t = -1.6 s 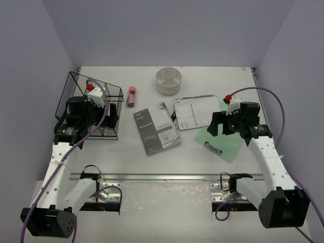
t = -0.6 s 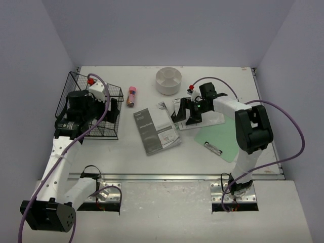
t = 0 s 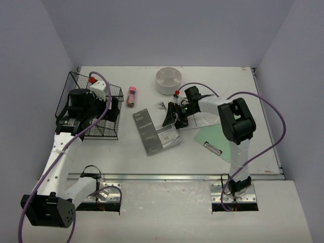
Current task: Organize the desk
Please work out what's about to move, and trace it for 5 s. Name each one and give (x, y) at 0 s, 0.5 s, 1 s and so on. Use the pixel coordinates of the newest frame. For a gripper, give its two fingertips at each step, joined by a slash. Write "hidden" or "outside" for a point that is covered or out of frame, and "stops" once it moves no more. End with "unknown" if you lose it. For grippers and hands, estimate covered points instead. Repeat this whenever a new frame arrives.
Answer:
grey setup guide booklet: (157, 129) (157, 125) (156, 122) (153, 108) (152, 113) (151, 121) (150, 122) (149, 122) (143, 121) (137, 120) (113, 104)
robot's left gripper: (102, 104)/(119, 111) (103, 104)/(120, 110) (106, 97)/(123, 104) (117, 91)/(131, 99) (127, 90)/(136, 103) (137, 104)/(141, 117) (139, 111)/(140, 117) (134, 113)/(138, 123) (134, 120)/(136, 126) (134, 122)/(134, 123) (98, 101)/(98, 102)
robot's right gripper: (163, 126)/(173, 129) (163, 129)/(164, 130) (162, 124)/(162, 124) (161, 108)/(161, 108) (166, 115)/(166, 115) (163, 122)/(162, 122) (160, 123)/(160, 122) (159, 123)/(159, 123) (162, 126)/(162, 125) (161, 129)/(157, 115) (158, 123)/(157, 108)

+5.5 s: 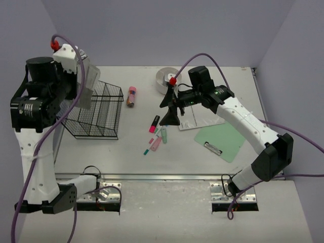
grey setup guide booklet: (83, 81) (87, 87) (90, 98) (89, 103) stops
robot's left gripper: (75, 84)/(76, 84) (80, 85)/(81, 85) (88, 98)/(88, 98) (78, 96)/(78, 96) (78, 95)/(79, 95) (72, 95)/(88, 93) (57, 74)/(78, 75) (66, 67)/(88, 71) (77, 75)/(97, 78) stops
robot's right gripper: (159, 124)/(159, 108) (160, 127)/(160, 112) (162, 129)/(162, 114) (165, 126)/(168, 113) (165, 126)/(168, 113) (166, 127)/(171, 115) (183, 117)/(194, 108) (195, 123)/(208, 113) (189, 138)/(196, 122) (181, 140)/(185, 125) (181, 124)/(182, 122)

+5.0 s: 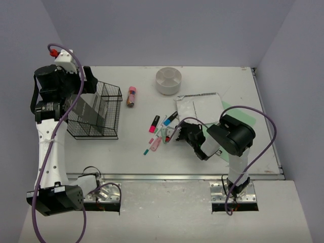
white paper manual: (200, 110) (193, 105) (186, 107) (179, 111) (178, 112) (186, 109) (176, 89) (132, 84) (100, 84) (88, 91) (81, 93)
robot's left gripper: (77, 77)/(97, 80) (98, 81)/(114, 83) (125, 91)/(136, 86) (152, 109)/(160, 100) (161, 116)/(170, 105) (175, 111)/(175, 111) (165, 93)/(165, 93) (111, 79)/(111, 79) (89, 89)/(89, 89) (73, 90)/(73, 90) (71, 92)/(71, 92)
robot's right gripper: (182, 123)/(182, 122) (182, 101)/(182, 101) (180, 102)/(180, 102) (170, 111)/(170, 111) (169, 112)/(169, 112) (167, 115)/(167, 115) (163, 126)/(173, 108) (171, 119)/(184, 101) (166, 125)/(176, 107) (167, 129)/(175, 110) (167, 129)/(175, 111)

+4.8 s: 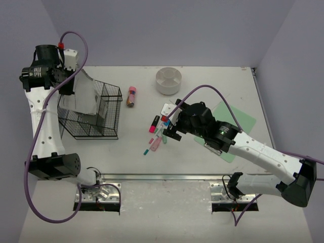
white paper manual: (79, 91) (83, 97) (86, 101) stops
robot's left gripper: (70, 92)/(70, 92) (74, 97)/(74, 97) (73, 100)/(89, 103) (58, 56)/(82, 59) (64, 51)/(88, 56) (69, 55)/(92, 60) (90, 61)/(111, 68) (121, 72)/(138, 79) (118, 73)/(136, 79) stops
robot's right gripper: (167, 129)/(175, 110) (168, 131)/(175, 113) (168, 130)/(177, 111) (191, 109)/(201, 100) (183, 113)/(191, 106) (183, 112)/(188, 108) (184, 109)/(184, 109) (184, 92)/(184, 92) (183, 109)/(188, 105) (182, 115)/(189, 109) (177, 117)/(184, 110)

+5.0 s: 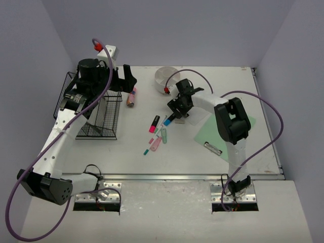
white clipboard: (197, 100) (196, 100) (196, 97) (192, 82) (191, 78) (192, 85) (190, 85) (189, 87) (187, 89) (183, 91) (175, 95)
robot's left gripper: (118, 75)/(136, 80) (118, 75)/(136, 81) (127, 83)/(143, 87) (130, 78)/(145, 80) (136, 80)/(149, 84) (173, 75)/(185, 82) (177, 66)/(186, 69) (180, 66)/(188, 69) (184, 67)/(185, 67) (183, 69)/(184, 70) (174, 74)/(175, 74)
robot's right gripper: (177, 117)/(184, 110) (179, 112)/(181, 110) (178, 106)/(180, 105) (172, 80)/(174, 79) (184, 55)/(186, 57) (189, 57)/(190, 61) (189, 56)/(189, 60) (187, 60)/(188, 64) (186, 61)/(186, 65) (185, 62)/(185, 66) (178, 65)/(178, 71)

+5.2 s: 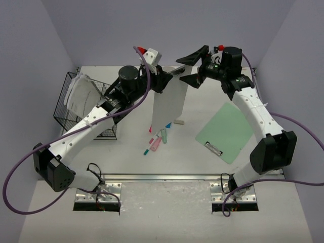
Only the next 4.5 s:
white clipboard: (170, 97) (118, 67) (47, 54) (43, 54) (25, 56) (31, 53) (34, 50) (43, 60) (52, 72) (62, 85)
robot's left gripper: (170, 74)/(171, 74) (102, 46)/(103, 46) (15, 7)/(17, 7) outside (13, 25)/(15, 25) (5, 24)/(6, 25) (3, 21)/(5, 21) (18, 41)/(20, 41) (26, 56)/(27, 56) (36, 74)/(37, 74)
robot's right gripper: (177, 61)/(180, 77) (178, 61)/(181, 76) (178, 63)/(182, 76) (177, 62)/(181, 74) (177, 64)/(180, 76) (176, 66)/(179, 78) (176, 68)/(181, 79) (185, 59)/(192, 68) (185, 62)/(192, 70) (184, 64)/(192, 71)

